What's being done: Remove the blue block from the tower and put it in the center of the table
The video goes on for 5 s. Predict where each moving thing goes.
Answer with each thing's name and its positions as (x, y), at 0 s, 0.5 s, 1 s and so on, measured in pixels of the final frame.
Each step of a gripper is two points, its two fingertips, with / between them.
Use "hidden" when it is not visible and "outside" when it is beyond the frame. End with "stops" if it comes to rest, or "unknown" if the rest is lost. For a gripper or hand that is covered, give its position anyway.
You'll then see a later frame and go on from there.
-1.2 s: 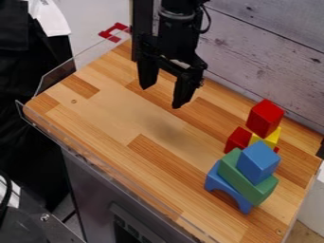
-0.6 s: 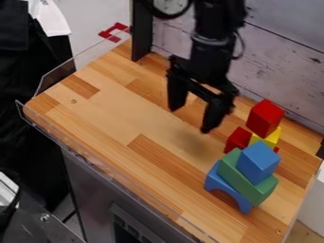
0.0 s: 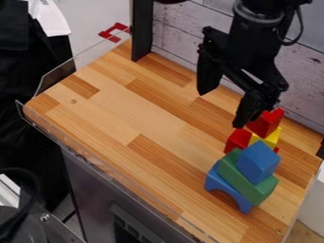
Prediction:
blue cube: (258, 162) (258, 162) (258, 162) (258, 162) (258, 162) (258, 162) (242, 145) (217, 123) (172, 95) (163, 122) (162, 129)
black robot gripper: (206, 92)/(240, 125) (220, 110)/(255, 144) (233, 123)/(269, 155) (238, 128)/(275, 160) (238, 137)/(276, 169) (239, 146)/(271, 172) (227, 134)/(255, 153) (205, 114)/(230, 128) (160, 88)/(182, 98) (152, 113)/(173, 124) (150, 119)/(176, 130)

